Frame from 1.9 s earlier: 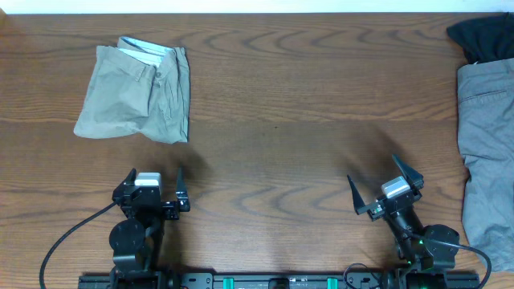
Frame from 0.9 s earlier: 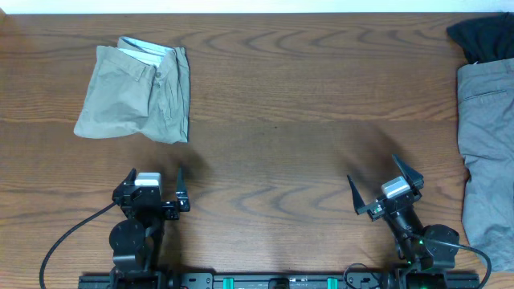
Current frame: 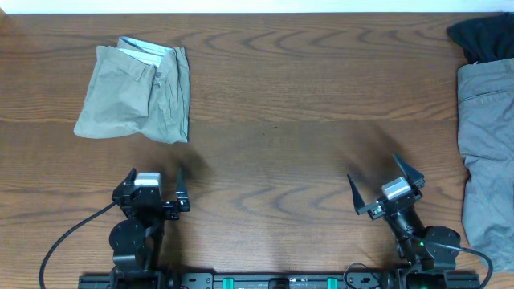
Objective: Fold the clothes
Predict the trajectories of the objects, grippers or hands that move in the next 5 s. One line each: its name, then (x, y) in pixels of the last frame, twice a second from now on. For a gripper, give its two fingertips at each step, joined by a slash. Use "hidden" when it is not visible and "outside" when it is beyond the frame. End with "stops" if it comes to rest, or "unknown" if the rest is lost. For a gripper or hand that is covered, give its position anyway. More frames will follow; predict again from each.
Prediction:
gray shorts: (492, 161) (492, 161) (492, 161) (492, 161) (492, 161) (492, 161) (492, 161) (492, 161) (492, 161) (492, 162) (484, 145)
robot's left gripper: (137, 170)/(180, 170) (135, 163)/(179, 162) (149, 126)/(190, 125) (173, 118)/(210, 118) (201, 120)/(240, 130) stops
robot's right gripper: (348, 175)/(390, 154) (352, 168)/(393, 150) (353, 112)/(391, 101) (346, 91)/(379, 91) (422, 43)/(458, 59) (494, 69)/outside (441, 81)/(475, 94) (452, 102)/(485, 111) (467, 111)/(492, 119) (471, 116)/(478, 119) (481, 76)/(481, 76)

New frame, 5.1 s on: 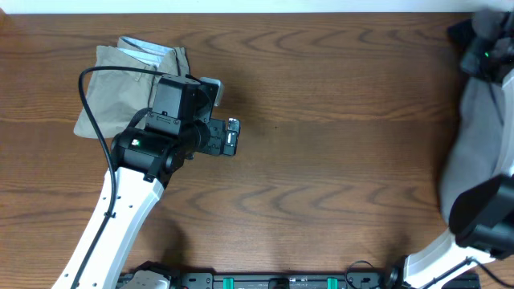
gray shorts: (482, 140) (406, 127) (367, 120) (361, 119) (361, 119) (361, 119) (361, 118) (354, 124) (341, 137) (333, 143) (333, 143)
robot's left gripper: (198, 120)/(238, 130) (193, 122)/(233, 131) (172, 117)/(216, 125) (171, 118)/(215, 125) (172, 117)/(216, 124) (172, 117)/(216, 125) (172, 118)/(216, 125) (161, 112)/(206, 117) (139, 110)/(188, 113) (143, 110)/(192, 114) (207, 108)/(243, 116)
robot's right gripper: (471, 60)/(471, 60) (338, 75)/(338, 75) (266, 110)/(277, 102) (350, 79)/(376, 78) (380, 115)/(410, 118) (375, 129)/(395, 130) (396, 116)/(396, 116) (304, 156)/(304, 156) (266, 229)/(266, 222) (258, 201)/(260, 178) (309, 95)/(330, 87)

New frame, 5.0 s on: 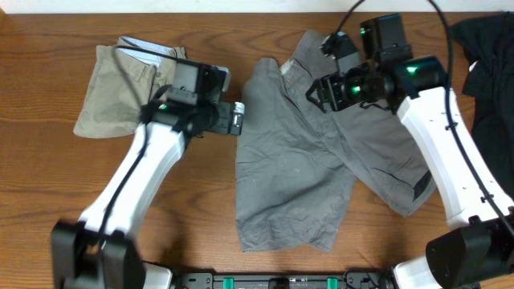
gray shorts: (333, 143) (333, 143) (329, 146) (314, 150) (323, 139) (330, 135) (324, 139) (314, 147) stops
robot's left gripper: (207, 108)/(243, 116) (227, 130)/(256, 136) (235, 155)/(235, 155) (213, 166)/(223, 165) (205, 128)/(231, 127) (222, 92)/(245, 94) (241, 121)/(241, 121) (213, 140)/(214, 140) (197, 134)/(219, 131) (206, 115)/(216, 115) (202, 116)/(218, 117)
robot's right gripper: (309, 95)/(330, 87) (337, 74)/(362, 70) (353, 76)/(357, 76) (342, 91)/(343, 91) (367, 73)/(371, 75) (364, 63)/(373, 65) (324, 78)/(334, 78) (330, 127)/(339, 129) (366, 89)/(370, 91) (371, 98)/(382, 103) (413, 137)/(413, 137)

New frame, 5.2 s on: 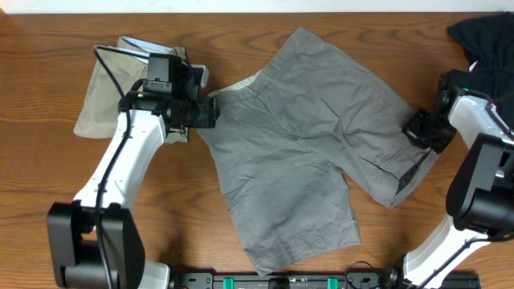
gray shorts: (312, 148) (317, 140) (322, 133) (328, 125) (328, 125) (333, 130) (327, 134) (322, 138) (317, 142) (324, 136) (331, 131)
robot's left gripper: (199, 110)/(218, 112) (195, 105)/(219, 107) (200, 106)/(227, 109) (200, 107)/(228, 110) (200, 111)/(227, 114) (208, 117)/(234, 125) (212, 131)/(235, 139) (211, 151)/(212, 151) (199, 182)/(209, 183) (192, 151)/(220, 153) (199, 131)/(229, 132)
robot's right gripper: (413, 142)/(413, 142) (417, 84)/(417, 84) (403, 46)/(406, 49) (419, 67)/(424, 69) (381, 124)/(382, 124) (384, 134)/(385, 135) (381, 107)/(390, 112) (365, 106)/(376, 110) (370, 116)/(376, 120) (385, 89)/(389, 92) (386, 54)/(402, 60)

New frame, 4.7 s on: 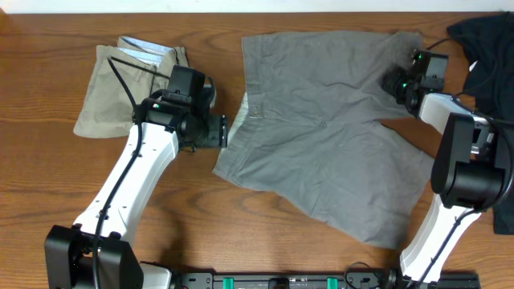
robot's left gripper: (198, 132)/(226, 134) (199, 139)/(228, 140) (202, 167)/(228, 168) (218, 176)/(224, 176) (207, 173)/(225, 173) (205, 167)/(222, 166) (205, 167)/(222, 165) (201, 163)/(227, 161) (199, 155)/(228, 154) (199, 157)/(228, 156) (198, 168)/(227, 166)
robot's right gripper: (385, 74)/(394, 80) (419, 41)/(436, 48) (405, 95)/(423, 107) (384, 148)/(404, 160) (388, 186)/(412, 200) (405, 182)/(405, 182) (408, 158)/(409, 160) (405, 157)/(416, 171) (408, 193)/(428, 217) (409, 216)/(422, 237) (419, 220)/(420, 222)

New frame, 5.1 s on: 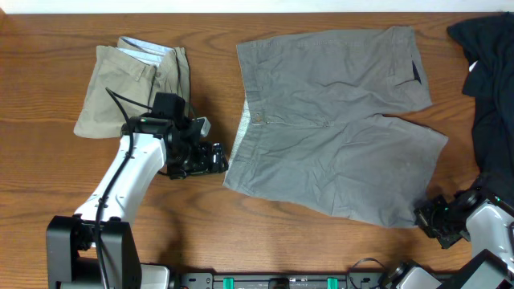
gray shorts: (333, 125) (336, 122) (336, 121) (336, 120) (329, 121) (312, 125) (315, 110) (315, 100) (307, 98) (302, 97) (300, 97)
robot's left gripper: (198, 170)/(227, 168) (217, 178)/(244, 174) (221, 193)/(243, 182) (231, 187)/(244, 178) (235, 191)/(236, 191) (206, 211)/(207, 211) (211, 161)/(211, 161) (211, 118)/(212, 117) (196, 106)/(197, 106) (171, 104)/(193, 96) (178, 117)/(203, 112)
robot's right gripper: (419, 223)/(419, 223) (433, 196)/(433, 196) (427, 182)/(427, 182) (426, 177)/(426, 177) (427, 175)/(427, 175) (442, 157)/(442, 157) (446, 78)/(446, 78) (417, 34)/(417, 34) (390, 37)/(390, 37) (373, 31)/(376, 36) (348, 85)/(351, 88)

